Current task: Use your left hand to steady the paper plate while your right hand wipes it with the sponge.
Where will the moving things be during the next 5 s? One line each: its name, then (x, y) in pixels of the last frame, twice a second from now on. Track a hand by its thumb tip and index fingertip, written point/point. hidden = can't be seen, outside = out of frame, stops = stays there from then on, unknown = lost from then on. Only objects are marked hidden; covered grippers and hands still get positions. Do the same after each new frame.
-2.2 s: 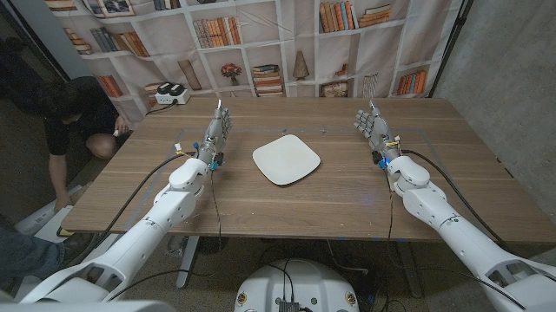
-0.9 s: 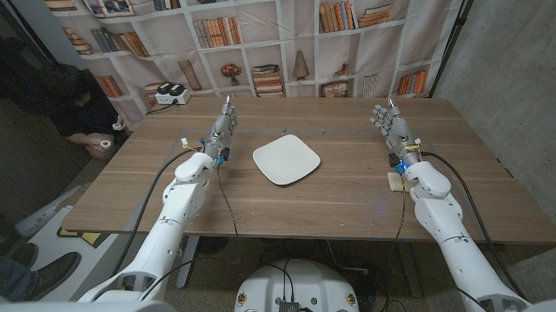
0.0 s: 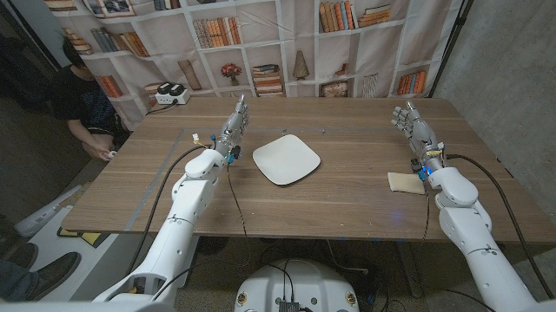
left robot hand: (243, 95)/(246, 106) (246, 95)/(251, 105) (245, 96)/(251, 105) (245, 96)/(251, 105) (248, 94)/(254, 104) (252, 94)/(257, 104) (254, 93)/(260, 103) (253, 90)/(259, 100) (253, 88)/(259, 97) stops
right robot hand: (407, 101)/(396, 108) (414, 107)/(404, 112) (421, 112)/(412, 116) (426, 118)/(419, 120) (429, 126)/(427, 128) (431, 135)/(434, 132) (427, 142)/(433, 135) (418, 147)/(428, 136) (409, 153)/(423, 136) (405, 161)/(419, 142) (403, 168)/(416, 147)
human hand on the left: (111, 153)/(109, 159) (112, 157)/(109, 164) (117, 136)/(119, 142) (122, 119)/(127, 125) (124, 126)/(128, 132) (125, 139)/(125, 145) (121, 143)/(120, 150) (105, 161)/(102, 169) (89, 179)/(83, 187) (109, 135)/(112, 141) (120, 122)/(125, 127)

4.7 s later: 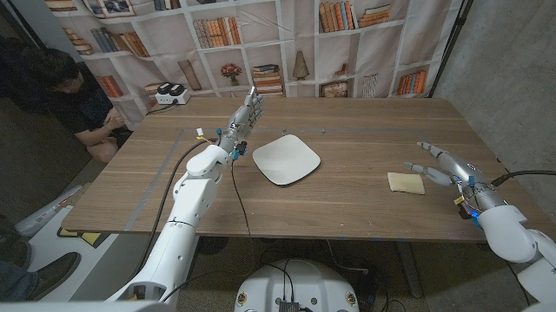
yellow sponge: (406, 183) (406, 183) (406, 183) (406, 183) (406, 183) (406, 183) (405, 182) (404, 182) (403, 181) (400, 177) (395, 170)
right robot hand: (404, 164)/(418, 144) (402, 171)/(414, 149) (400, 179)/(411, 155) (401, 183)/(410, 160) (403, 188)/(410, 164) (405, 191)/(409, 169) (404, 190)/(408, 170) (403, 188)/(406, 172) (402, 187)/(405, 173) (399, 182)/(403, 170) (393, 176)/(397, 163)
human hand on the right: (110, 116)/(117, 122) (102, 123)/(103, 128) (94, 129)/(89, 134) (97, 128)/(93, 133) (101, 126)/(97, 132) (101, 120)/(98, 127) (89, 94)/(90, 102) (77, 69)/(82, 77) (42, 39)/(52, 47) (28, 28)/(37, 37) (32, 27)/(39, 38)
human hand on the left: (117, 118)/(123, 123) (122, 125)/(127, 130) (127, 133)/(130, 137) (125, 137)/(127, 142) (122, 141)/(123, 146) (113, 141)/(114, 148) (75, 129)/(77, 136) (37, 116)/(41, 125) outside outside (8, 52)/(10, 59)

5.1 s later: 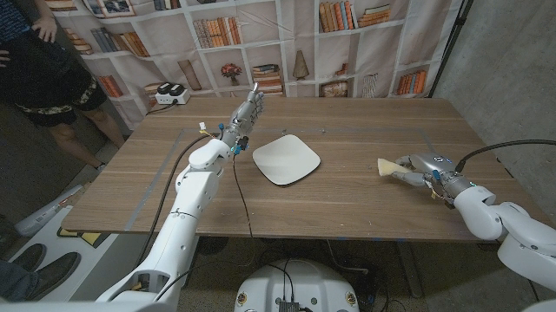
yellow sponge: (394, 169) (382, 164) (371, 159) (362, 155) (354, 152) (349, 149) (346, 148) (344, 148) (343, 148) (336, 146) (328, 145)
left robot hand: (256, 83)/(262, 93) (259, 89)/(256, 95) (261, 97)/(253, 99) (262, 109)/(253, 104) (264, 121)/(253, 109) (265, 133)/(255, 114) (266, 141)/(259, 121) (267, 148)/(264, 131) (269, 158)/(267, 140) (270, 167)/(269, 151) (271, 173)/(272, 157)
right robot hand: (392, 174)/(395, 162) (380, 170)/(383, 157) (370, 165)/(373, 152) (363, 161)/(365, 148) (355, 156)/(357, 143) (350, 154)/(351, 141) (347, 153)/(348, 140) (345, 152)/(346, 140) (343, 152)/(345, 140) (337, 151)/(337, 138) (328, 148)/(328, 136)

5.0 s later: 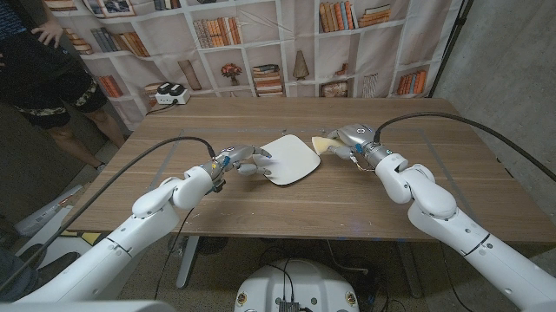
yellow sponge: (328, 145) (324, 144) (321, 144) (318, 145) (312, 146) (303, 149) (296, 152) (294, 151) stops
left robot hand: (271, 173)/(272, 157) (272, 178)/(272, 159) (271, 182)/(272, 162) (270, 185)/(272, 165) (271, 186)/(273, 166) (274, 185)/(275, 165) stops
right robot hand: (328, 148)/(328, 136) (325, 147)/(323, 135) (322, 148)/(320, 136) (319, 148)/(318, 136) (311, 149)/(309, 137) (302, 152)/(301, 140) (295, 154)/(293, 142) (292, 155)/(290, 142) (293, 158)/(290, 145) (288, 156)/(287, 146) (286, 155)/(287, 147)

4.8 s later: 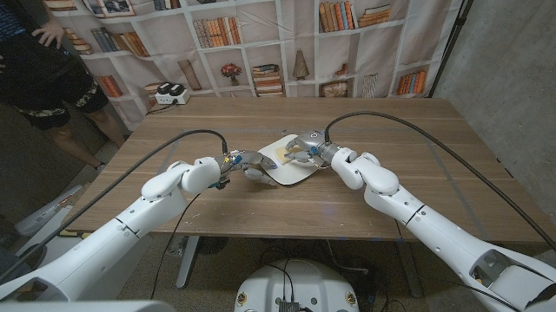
yellow sponge: (289, 153) (292, 153) (295, 152) (298, 152) (304, 154) (306, 159) (301, 161) (293, 161) (287, 158) (288, 155) (296, 153)
right robot hand: (285, 155)/(286, 147) (287, 155)/(289, 148) (289, 155)/(292, 148) (291, 155)/(295, 148) (296, 157)/(301, 151) (297, 161)/(303, 155) (292, 163)/(299, 157) (285, 163)/(290, 157) (280, 162)/(284, 156) (282, 159)/(285, 153) (290, 154)/(294, 150)

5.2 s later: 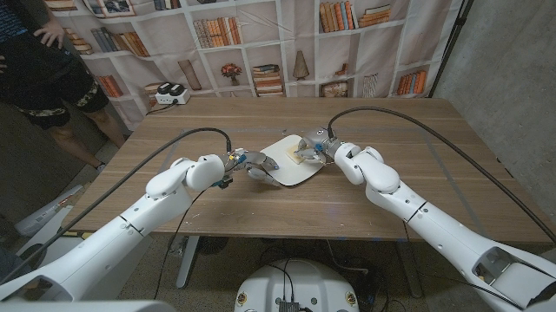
left robot hand: (279, 185)/(279, 168) (279, 185)/(279, 168) (280, 185)/(279, 168) (280, 184)/(279, 168) (280, 184)/(279, 167) (280, 184)/(280, 167) (281, 184)/(280, 167) (281, 182)/(281, 167) (280, 179)/(280, 162) (279, 174)/(279, 157) (278, 173)/(278, 156)
right robot hand: (295, 153)/(298, 148) (299, 156)/(304, 152) (299, 159)/(303, 155) (294, 162)/(298, 157) (290, 164)/(293, 158) (289, 162)/(292, 154) (290, 159)/(294, 151) (291, 155)/(295, 148) (290, 150)/(294, 143) (291, 143)/(296, 136) (293, 139)/(298, 131)

